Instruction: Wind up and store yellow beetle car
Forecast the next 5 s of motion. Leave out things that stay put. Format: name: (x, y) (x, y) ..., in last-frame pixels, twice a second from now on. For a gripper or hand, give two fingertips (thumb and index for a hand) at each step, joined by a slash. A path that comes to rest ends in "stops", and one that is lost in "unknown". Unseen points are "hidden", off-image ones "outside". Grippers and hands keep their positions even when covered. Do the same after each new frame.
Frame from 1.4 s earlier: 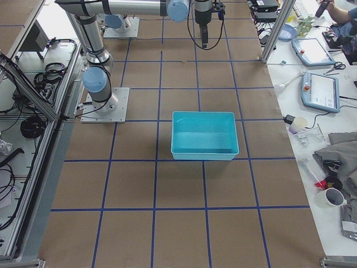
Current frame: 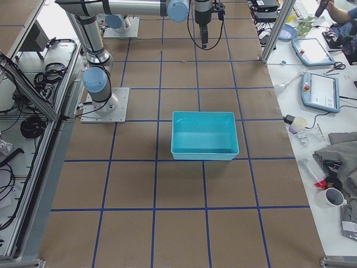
robot's left gripper: outside outside outside outside outside outside outside outside outside (202, 4)/(195, 8) (207, 14)/(197, 17)

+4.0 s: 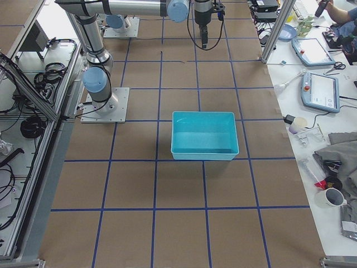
robot's left gripper: outside (203, 4)/(196, 9) (207, 14)/(197, 17) (210, 25)/(199, 26) (211, 28)/(201, 28) (211, 30)/(201, 30) (210, 32)/(201, 32) (209, 33)/(202, 33) (208, 32)/(203, 32) (207, 29)/(202, 29) (206, 27)/(201, 27)

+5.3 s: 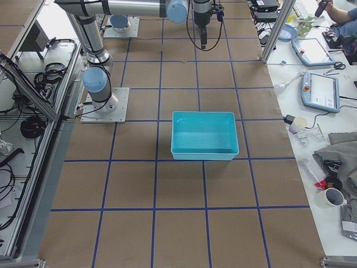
yellow toy beetle car: hidden hidden hidden hidden hidden (204, 65) (204, 71) (204, 78) (205, 83) stops
robot's left gripper: (206, 26)/(201, 27) (205, 23)/(200, 23) (204, 21)/(199, 21) (207, 19)/(197, 20) (208, 18)/(198, 19) (208, 16)/(197, 18) (203, 4)/(195, 8) outside outside outside outside
robot's right gripper: (202, 38)/(203, 49) (202, 38)/(203, 49) (202, 38)/(203, 49) (202, 38)/(203, 49) (202, 38)/(203, 49) (202, 38)/(203, 49) (201, 38)/(203, 49) (198, 41)/(205, 51) (195, 53)/(206, 61) (199, 63)/(212, 68) (200, 69)/(213, 73)

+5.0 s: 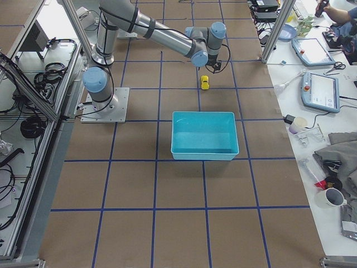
yellow toy beetle car: (205, 83) (205, 83) (205, 83) (207, 80) (211, 76) (215, 84) (216, 94) (211, 109) (203, 123) (196, 136) (195, 137)
robot's right gripper: (199, 70)/(213, 73) (198, 77)/(211, 78) (198, 79)/(209, 80) (201, 79)/(208, 80) (206, 74)/(213, 74) (214, 77)/(222, 78) (214, 89)/(223, 91) (208, 108)/(215, 112) (197, 127)/(204, 132) (194, 131)/(202, 135) (193, 131)/(200, 134)

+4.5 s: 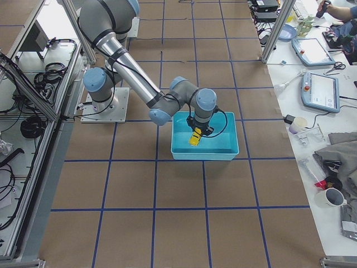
human hand: (322, 9)/(319, 8) (322, 11)/(317, 10) (321, 12)/(316, 12) (321, 11)/(316, 12) (323, 9)/(319, 9) (325, 7)/(321, 5) (322, 10)/(318, 8) (319, 14)/(314, 12) (318, 14)/(313, 12) (317, 14)/(311, 13) (316, 15)/(310, 13)
robot's right gripper: (194, 131)/(202, 135) (193, 131)/(200, 134) (190, 128)/(203, 135) (194, 123)/(209, 129) (204, 93)/(221, 98) (199, 54)/(216, 59) (190, 35)/(202, 44) (191, 28)/(195, 39) (198, 27)/(199, 37) stops

